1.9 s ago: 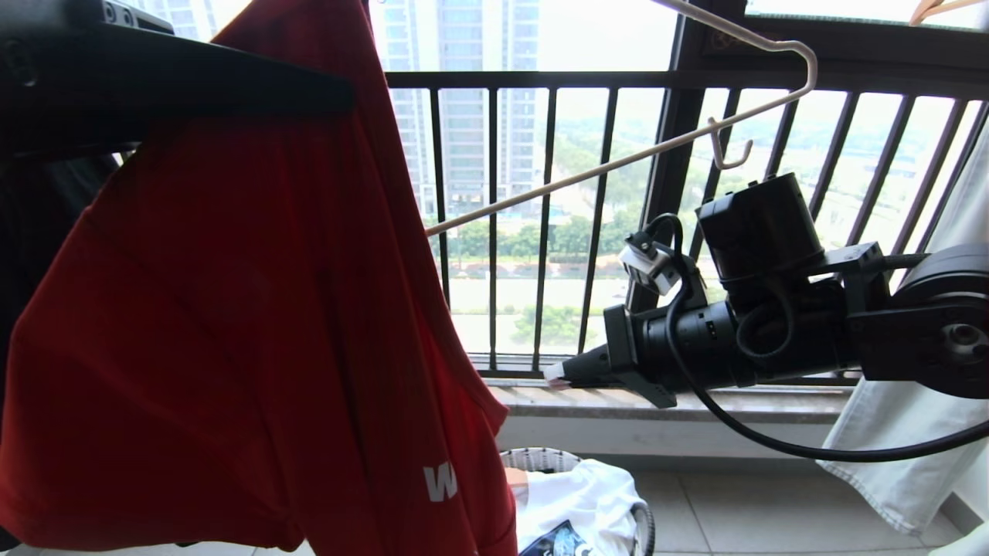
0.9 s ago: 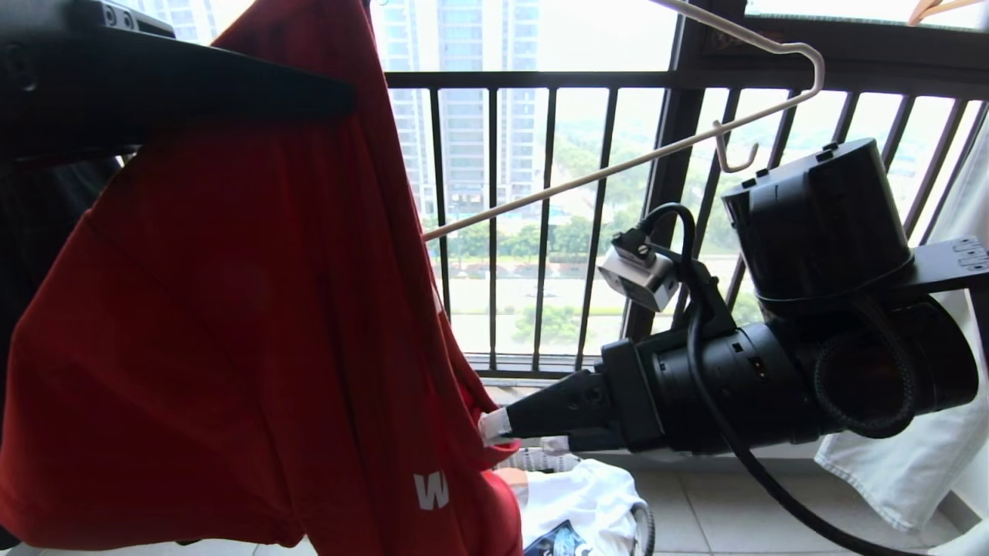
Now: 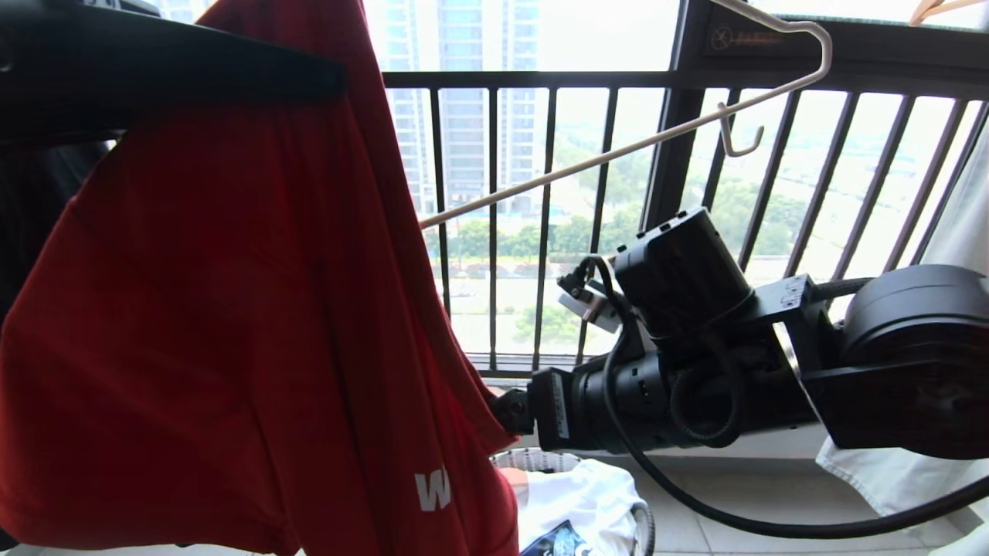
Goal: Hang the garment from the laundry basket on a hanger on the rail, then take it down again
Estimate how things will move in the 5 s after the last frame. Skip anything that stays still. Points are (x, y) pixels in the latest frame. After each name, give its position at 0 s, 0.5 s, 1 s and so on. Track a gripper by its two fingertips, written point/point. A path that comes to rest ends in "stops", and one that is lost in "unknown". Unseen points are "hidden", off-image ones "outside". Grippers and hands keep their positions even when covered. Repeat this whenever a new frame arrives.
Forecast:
red T-shirt: (266, 312) (272, 312) (294, 316) (326, 348) (339, 362) (353, 372) (367, 378) (392, 390) (419, 401) (442, 408) (465, 415)
white wire hanger: (436, 59) (436, 59) (426, 82) (412, 166) (410, 192) (418, 206) (427, 214) (444, 229) (462, 248) (478, 268) (493, 288)
robot's left gripper: (341, 68)/(339, 66) (340, 68)/(338, 66) (340, 79)/(338, 77) (359, 174)/(358, 175) (358, 196)/(357, 197) (362, 212)/(361, 214) (373, 224)/(373, 226) (388, 251)/(388, 253) (426, 281)/(427, 283) (453, 295)/(455, 297) (466, 308)/(468, 311)
robot's right gripper: (466, 434)/(546, 441) (500, 417)/(558, 424) (563, 372)/(565, 372) (606, 323)/(607, 324) (627, 316)/(629, 316) (662, 304)/(664, 305) (682, 297)/(683, 298) (696, 281)/(697, 282) stops

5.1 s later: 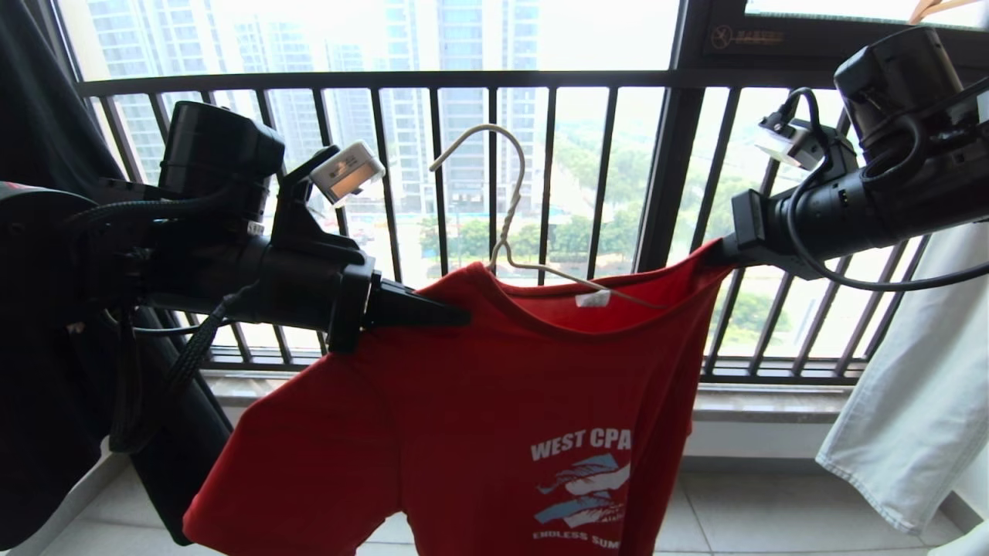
red T-shirt: (471, 417) (464, 420) (485, 422) (515, 412) (548, 398) (566, 380) (573, 363) (572, 350) (568, 338) (563, 326) (554, 300)
white wire hanger: (498, 293) (487, 293) (500, 293) (523, 278) (549, 256) (564, 238) (564, 221) (564, 204) (564, 188) (564, 172) (557, 150)
robot's left gripper: (467, 310)/(468, 312) (451, 311)/(453, 313) (466, 310)/(467, 313) (489, 314)/(493, 316) (520, 290)/(525, 293) (544, 261)/(551, 263) (550, 234)/(557, 236) (558, 230)/(565, 232) (558, 215)/(566, 216) (560, 209)/(568, 210) (534, 179)/(542, 180)
robot's right gripper: (692, 270)/(694, 270) (675, 260)/(677, 261) (680, 250)/(682, 249) (696, 207)/(699, 206) (655, 179)/(657, 179) (649, 155)/(651, 154) (629, 156)/(632, 156) (606, 154)/(609, 154) (584, 163)/(587, 163) (559, 160)/(622, 156) (543, 171)/(649, 161)

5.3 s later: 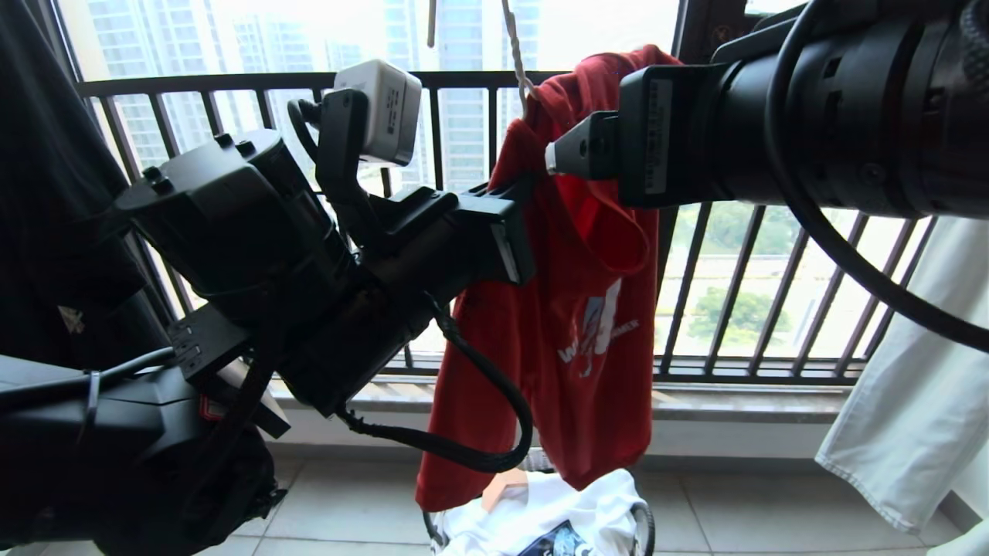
red T-shirt: (549, 286) (551, 298) (555, 313) (569, 342) (584, 371) (595, 396) (595, 402) (617, 415) (658, 428) (683, 427) (670, 413)
white wire hanger: (553, 139) (557, 146) (561, 156) (573, 191) (585, 227) (594, 259) (590, 270) (606, 296) (622, 323) (621, 325) (609, 308)
robot's left gripper: (528, 167)/(536, 167) (516, 148)/(524, 148) (530, 172)/(538, 172) (545, 190)/(553, 190) (558, 238)/(566, 239) (571, 298)/(578, 301) (564, 291)/(571, 294) (572, 306)/(580, 310) (588, 372)/(595, 381) (579, 380)/(586, 391) (565, 357)/(572, 369)
robot's right gripper: (554, 167)/(672, 156) (685, 215)/(762, 195) (821, 182)/(823, 181) (862, 192)/(864, 191) (842, 169)/(849, 158) (816, 245)/(833, 162) (791, 291)/(789, 172) (794, 340)/(765, 197) (894, 456)/(806, 270) (884, 471)/(789, 274) (804, 423)/(744, 285)

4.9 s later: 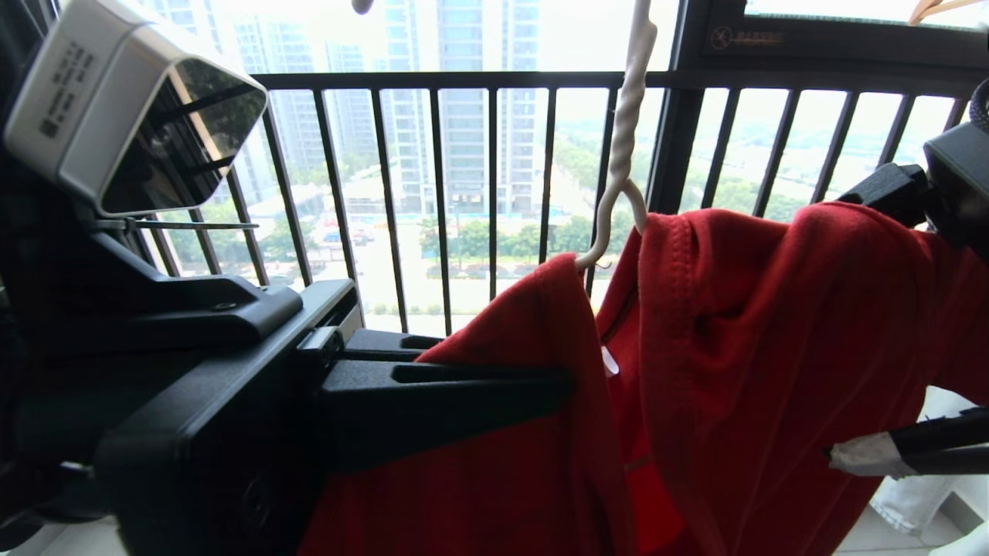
red T-shirt: (672, 414) (665, 409) (671, 410) (658, 407) (641, 388) (635, 372) (674, 335) (727, 328) (780, 332) (805, 336) (820, 353)
white wire hanger: (610, 309) (606, 307) (609, 317) (606, 302) (616, 262) (616, 238) (641, 156) (718, 138) (811, 147) (892, 156) (912, 185)
robot's left gripper: (569, 361)/(577, 372) (556, 333)/(562, 343) (557, 322)/(564, 331) (538, 304)/(592, 381) (465, 222)/(517, 308) (336, 91)/(310, 54) (222, 51)/(219, 48) (199, 91)/(199, 89) (215, 154)/(218, 153) (222, 162)/(226, 162) (203, 151)/(206, 151)
robot's right gripper: (836, 458)/(752, 275) (785, 370)/(763, 320) (799, 350)/(791, 335) (804, 342)/(797, 328) (799, 312)/(794, 300) (789, 298)/(785, 287) (752, 214)/(754, 208) (827, 186)/(832, 182) (912, 235)/(919, 231) outside outside

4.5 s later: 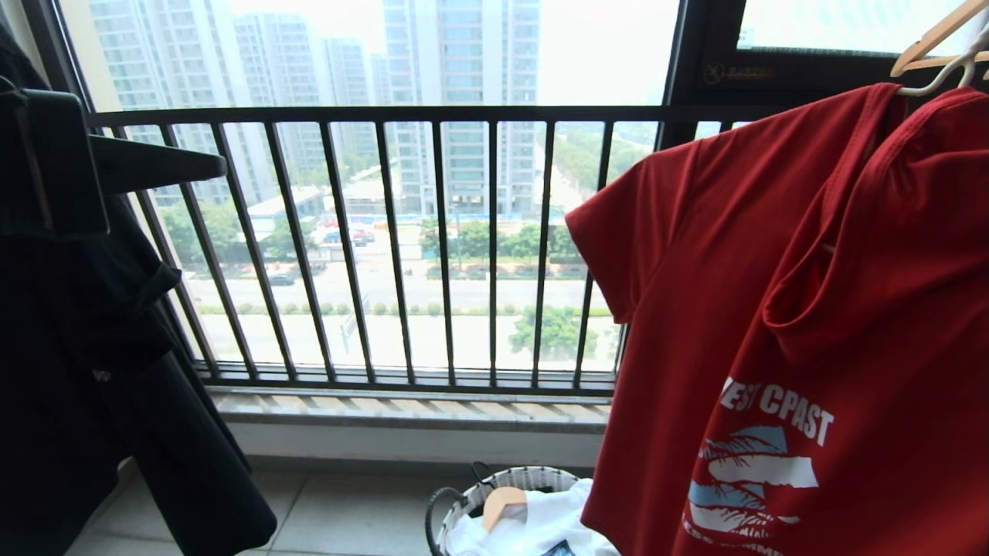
red T-shirt: (807, 340) (821, 354) (824, 360) (825, 364) (827, 368) (830, 371) (830, 371) (828, 365) (827, 363) (806, 367) (779, 371)
white wire hanger: (896, 161) (914, 187) (918, 197) (922, 206) (926, 215) (931, 219) (934, 219) (938, 212) (935, 213) (873, 215) (804, 215)
robot's left gripper: (222, 162)/(225, 162) (201, 151)/(205, 151) (175, 142)/(178, 141) (161, 142)/(164, 143) (157, 142)/(161, 142) (155, 141)/(158, 142) (145, 136)/(149, 136) (141, 133)/(144, 133) (141, 133)/(144, 133) (141, 133)/(144, 133) (149, 138)/(153, 138)
robot's right gripper: outside outside outside outside outside outside outside outside outside outside (877, 328)/(884, 324)

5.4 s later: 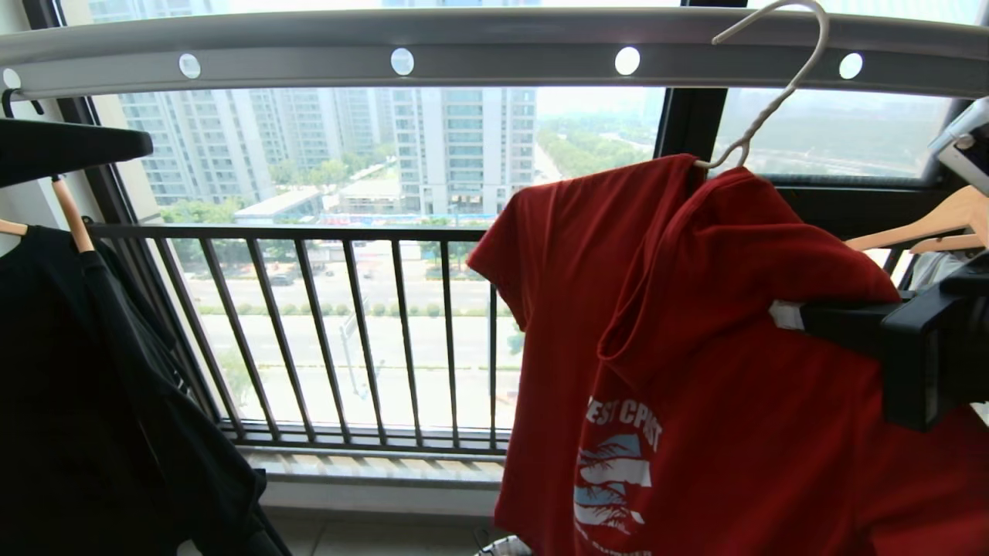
red T-shirt: (726, 374) (679, 389) (660, 382) (650, 374) (657, 377) (665, 380) (668, 382) (639, 375) (624, 371) stops
white wire hanger: (714, 208) (654, 219) (617, 212) (611, 201) (616, 209) (621, 217) (624, 223) (605, 220) (590, 218) stops
robot's left gripper: (151, 138)/(154, 139) (147, 137)/(151, 137) (121, 123)/(124, 123) (87, 108)/(90, 108) (69, 101)/(72, 100) (58, 96)/(61, 96) (54, 95)/(57, 94) (55, 95)/(58, 95) (81, 106)/(84, 106) (126, 127)/(129, 127) (130, 129)/(133, 129)
robot's right gripper: (779, 315)/(786, 312) (718, 315)/(725, 311) (675, 296)/(682, 292) (676, 281)/(683, 278) (681, 273)/(688, 270) (677, 292)/(683, 289) (692, 306)/(708, 296) (700, 320)/(765, 280) (784, 351)/(832, 320) (814, 391)/(827, 383) (764, 444)/(824, 402)

